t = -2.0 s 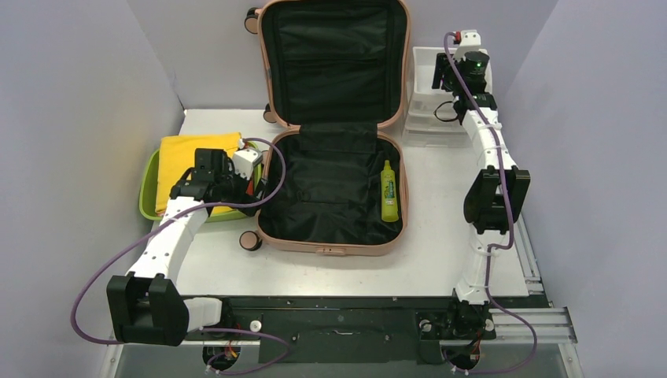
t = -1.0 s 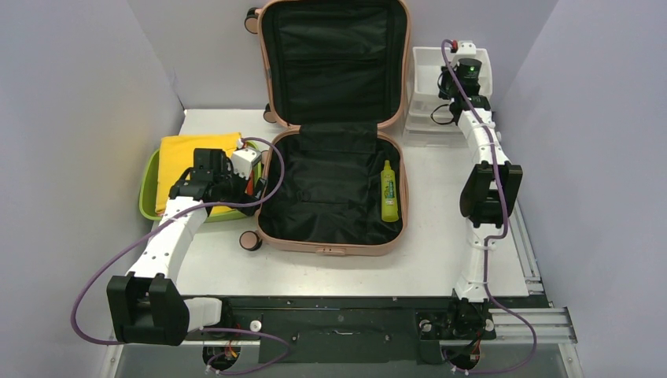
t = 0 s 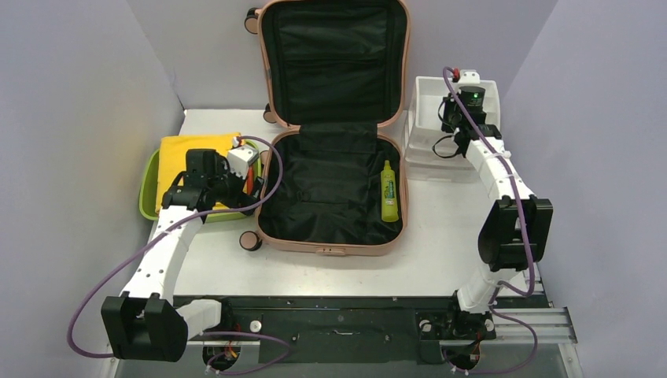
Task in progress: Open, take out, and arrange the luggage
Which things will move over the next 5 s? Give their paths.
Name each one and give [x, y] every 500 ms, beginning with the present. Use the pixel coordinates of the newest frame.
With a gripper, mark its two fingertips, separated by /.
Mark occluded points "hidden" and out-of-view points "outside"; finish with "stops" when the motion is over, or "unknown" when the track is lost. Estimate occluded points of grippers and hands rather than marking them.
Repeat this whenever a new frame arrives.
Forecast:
robot's right gripper: [448, 119]/[450, 119] [449, 122]/[461, 122] [472, 154]/[493, 121] [457, 209]/[449, 179] [448, 197]/[445, 168] [446, 202]/[442, 176] [451, 203]/[445, 183] [452, 214]/[446, 196] [452, 224]/[446, 206] [445, 201]/[449, 173] [377, 170]/[398, 147]

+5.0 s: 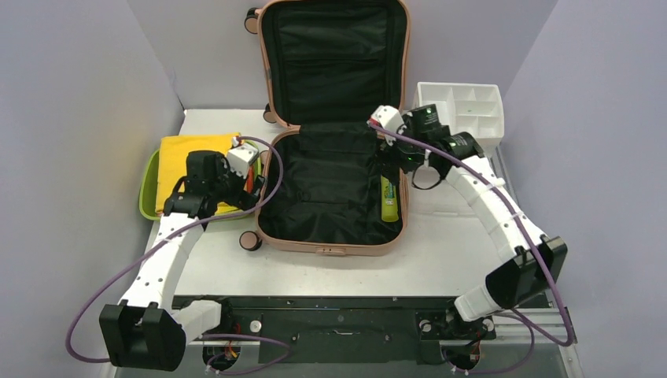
yellow-green bottle: [389, 192] [389, 192] [389, 192] [389, 192] [390, 191] [385, 190] [373, 183] [383, 179] [433, 186] [454, 187] [451, 190]
robot's left gripper: [232, 180]/[260, 196] [228, 184]/[256, 200] [226, 179]/[255, 195] [225, 180]/[254, 195] [226, 182]/[255, 197] [227, 183]/[255, 198] [225, 182]/[254, 197] [223, 182]/[253, 196] [224, 181]/[254, 196] [221, 182]/[251, 197] [216, 183]/[247, 196]
robot's right gripper: [382, 174]/[403, 150] [358, 182]/[382, 170] [364, 186]/[393, 177] [363, 189]/[392, 184] [375, 189]/[399, 188] [381, 187]/[393, 187] [364, 175]/[376, 173] [362, 172]/[372, 165] [441, 171]/[449, 159] [453, 196]/[455, 184] [449, 188]/[452, 175]

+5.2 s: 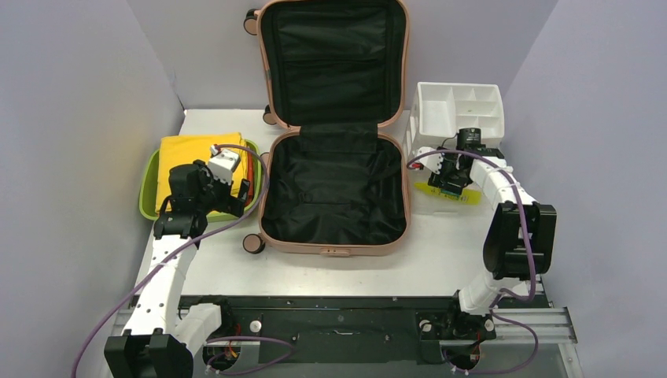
white plastic drawer organizer: [454, 137] [454, 136] [454, 134] [454, 132] [454, 131] [454, 128] [453, 123] stops
yellow-green bottle: [449, 193] [449, 192] [448, 187] [449, 178] [449, 169] [449, 165] [448, 161] [448, 161] hidden hidden hidden
robot's right gripper: [448, 187]/[453, 169] [456, 199]/[466, 188] [444, 209]/[454, 207] [447, 193]/[457, 194] [454, 185]/[465, 187] [451, 175]/[461, 180] [445, 173]/[451, 178] [442, 182]/[442, 183] [438, 167]/[439, 169] [434, 168]/[436, 172] [450, 170]/[453, 173]

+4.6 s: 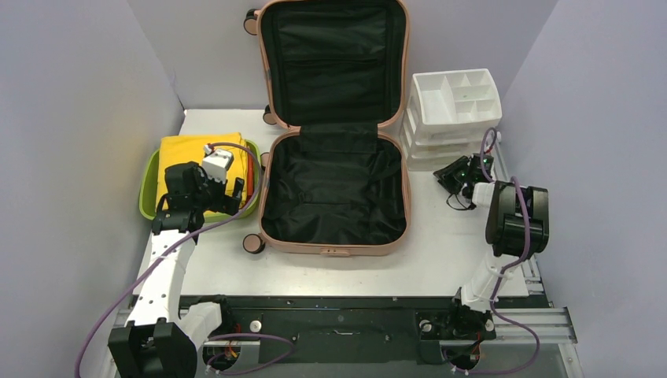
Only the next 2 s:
robot's right gripper: [435, 174]/[439, 180] [447, 162]/[449, 164] [426, 136]/[428, 138] [421, 140]/[429, 144] [454, 183]/[481, 175]

